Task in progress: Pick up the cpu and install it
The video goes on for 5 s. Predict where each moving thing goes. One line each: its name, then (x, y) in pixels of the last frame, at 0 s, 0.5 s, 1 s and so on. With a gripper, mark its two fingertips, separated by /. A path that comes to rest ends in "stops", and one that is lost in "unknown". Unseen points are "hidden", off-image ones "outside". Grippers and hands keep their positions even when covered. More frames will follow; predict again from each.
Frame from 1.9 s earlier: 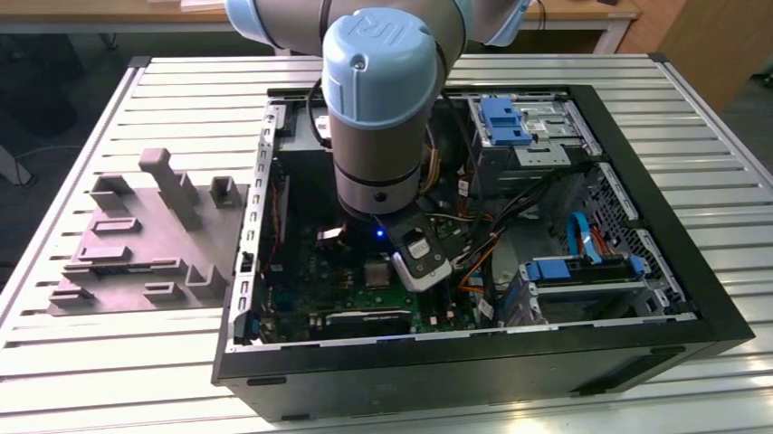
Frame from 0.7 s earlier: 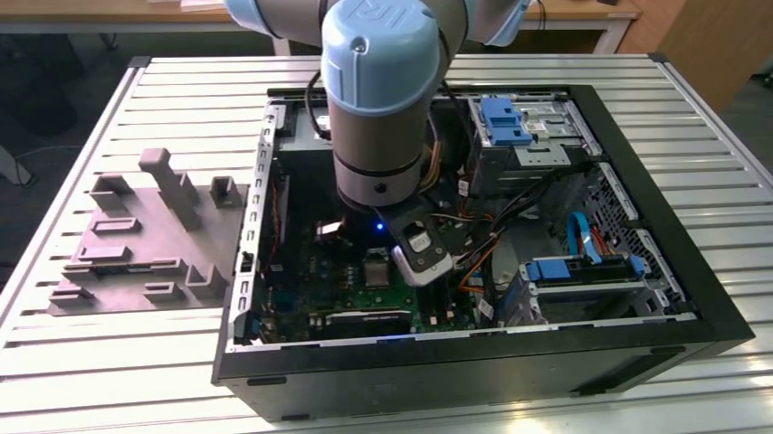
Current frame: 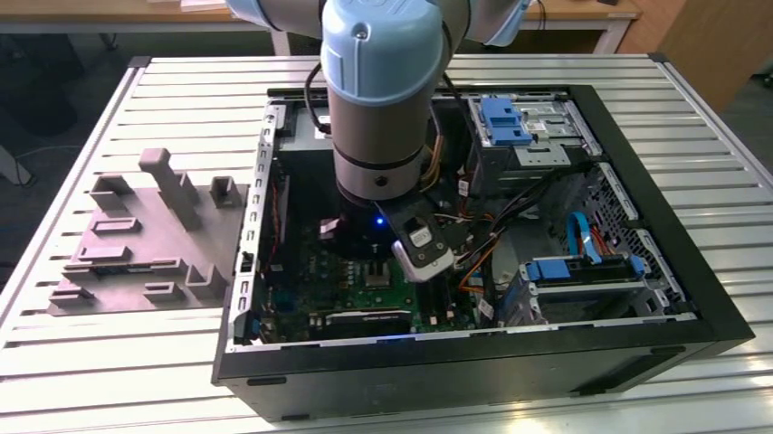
gripper: (386, 272)/(375, 273) (381, 272)/(380, 272) (381, 272)/(380, 272) (381, 272)/(380, 272) (381, 272)/(380, 272) (381, 267)/(380, 267) (380, 259)/(380, 259) (380, 252)/(380, 252) stops

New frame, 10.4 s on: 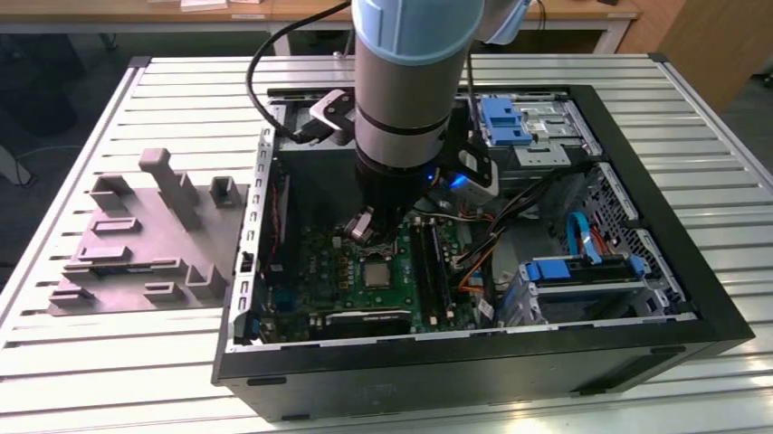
gripper: (390, 241)/(390, 241) (396, 238)/(396, 239) (401, 234)/(401, 235) (404, 230)/(404, 230) (404, 223)/(403, 223) (405, 221)/(405, 221) (406, 221)/(406, 221) (407, 219)/(407, 219) stops

